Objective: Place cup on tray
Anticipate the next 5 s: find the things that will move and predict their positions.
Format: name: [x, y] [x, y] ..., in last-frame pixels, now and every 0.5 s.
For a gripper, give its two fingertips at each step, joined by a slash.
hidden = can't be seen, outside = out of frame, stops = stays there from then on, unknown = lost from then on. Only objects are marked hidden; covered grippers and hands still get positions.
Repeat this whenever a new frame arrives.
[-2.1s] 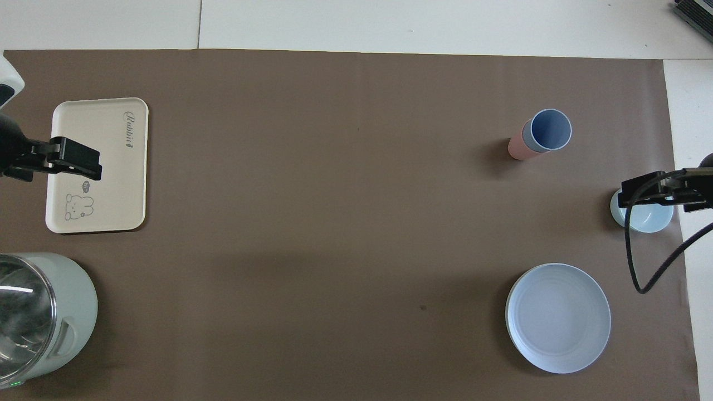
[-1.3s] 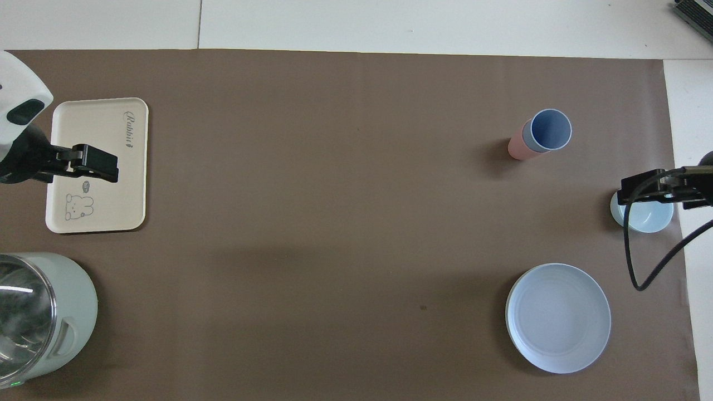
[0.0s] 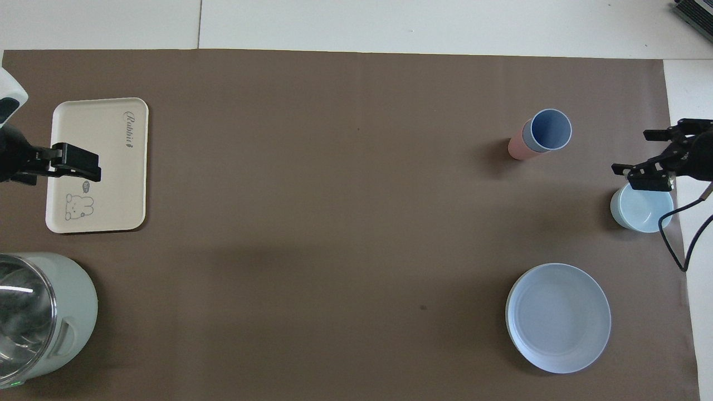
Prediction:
blue cup: [541, 134] [541, 134] [541, 134] [541, 134] [541, 134] [542, 133] [541, 128] [520, 114] [477, 100] [428, 107] [382, 118]
pink cup: [534, 138] [534, 138] [534, 138] [534, 138] [534, 138] [534, 138] [532, 134] [514, 121] [475, 108] [429, 116] [385, 127]
robot's left gripper: [94, 174]/[33, 178] [96, 175]/[35, 179] [96, 175]/[35, 178] [95, 174]/[35, 178] [95, 172]/[35, 176] [94, 169]/[33, 173] [99, 170]/[38, 173] [105, 166]/[46, 171] [132, 157]/[81, 165] [262, 122]/[226, 144] [348, 102]/[316, 128]
robot's right gripper: [645, 135]/[615, 167] [594, 130]/[572, 161] [566, 135]/[548, 165] [550, 131]/[532, 161] [544, 125]/[525, 155] [541, 123]/[521, 154] [536, 122]/[519, 147] [526, 108]/[507, 132] [472, 102]/[448, 126] [443, 106]/[416, 130] [403, 120]/[376, 146]

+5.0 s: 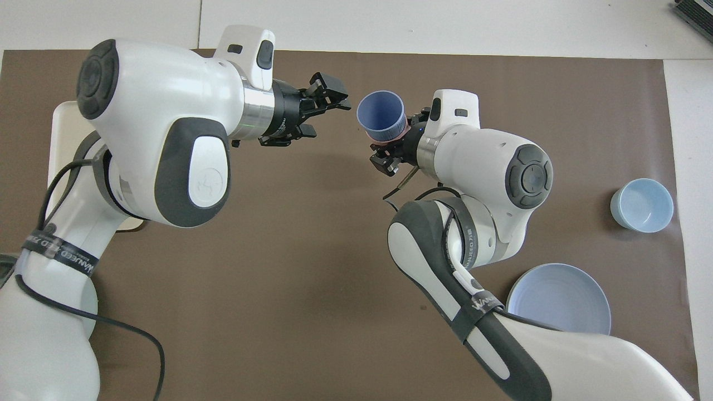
blue cup: [382, 118] [378, 120] [378, 121] [375, 121] [301, 104] [175, 80] [66, 102] [65, 138] [74, 150] stops
pink cup: [385, 127] [382, 130] [382, 130] [380, 131] [381, 130] [395, 122] [439, 93] [498, 86] [533, 102] [523, 119] [522, 133]
robot's left gripper: [346, 102]/[315, 128] [377, 116]/[347, 134] [368, 120]/[355, 126] [359, 123]/[357, 124] [307, 103]/[305, 104] [142, 71]/[140, 72] [28, 95]/[26, 95] [39, 136]/[36, 136] [50, 143]/[37, 147] [48, 128]/[5, 137] [60, 133]/[7, 133]
robot's right gripper: [404, 120]/[376, 146] [400, 122]/[373, 149] [400, 122]/[374, 149] [400, 123]/[374, 150] [387, 126]/[361, 154] [409, 110]/[380, 136] [456, 79]/[422, 99] [513, 71]/[487, 94] [535, 91]/[517, 118] [525, 105]/[508, 133] [524, 120]/[508, 148]

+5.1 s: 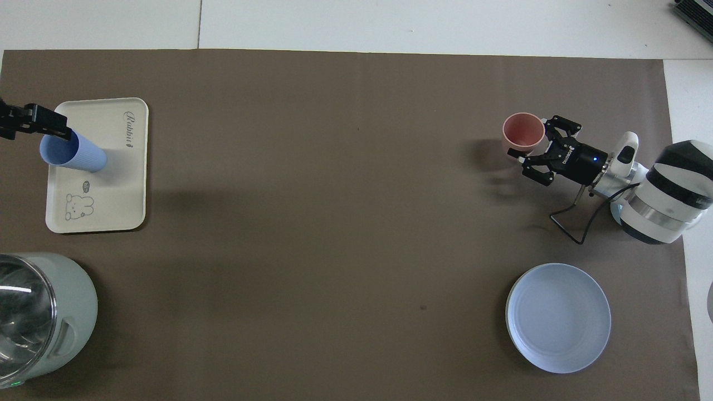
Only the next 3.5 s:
robot's left gripper: [65, 134]/[12, 133] [77, 131]/[15, 127] [97, 169]/[32, 164] [95, 181]/[34, 179] [98, 180]/[38, 178] [95, 171]/[35, 169] stops
robot's right gripper: [523, 121]/[508, 149] [527, 124]/[508, 156] [528, 120]/[510, 153] [555, 95]/[534, 128] [557, 93]/[523, 116] [585, 107]/[541, 123] [610, 144]/[558, 148] [655, 173]/[596, 167]

